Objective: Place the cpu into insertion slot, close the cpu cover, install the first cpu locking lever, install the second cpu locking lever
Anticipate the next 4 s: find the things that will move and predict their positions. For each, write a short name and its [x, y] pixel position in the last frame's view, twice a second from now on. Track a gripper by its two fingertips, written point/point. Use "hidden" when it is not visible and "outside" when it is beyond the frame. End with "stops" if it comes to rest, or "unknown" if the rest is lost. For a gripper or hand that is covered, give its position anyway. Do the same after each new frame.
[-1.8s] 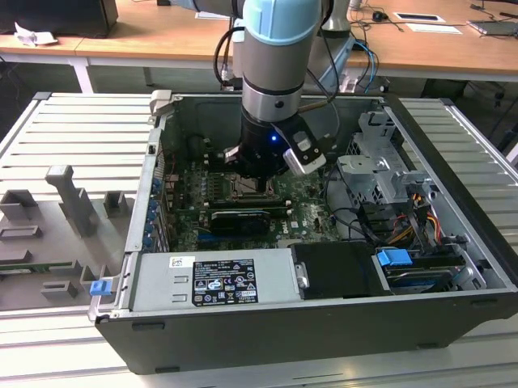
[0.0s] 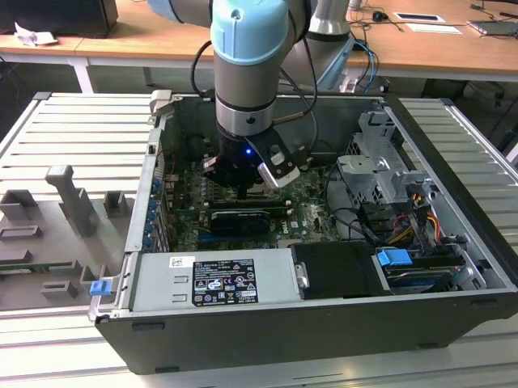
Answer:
gripper: [242, 199]/[242, 199] [240, 199]/[239, 199] [238, 200]/[237, 200] [233, 200]/[233, 200] [231, 201]/[231, 201] [231, 202]/[231, 202] [231, 202]/[231, 202] [231, 200]/[230, 200] [231, 195]/[230, 195]

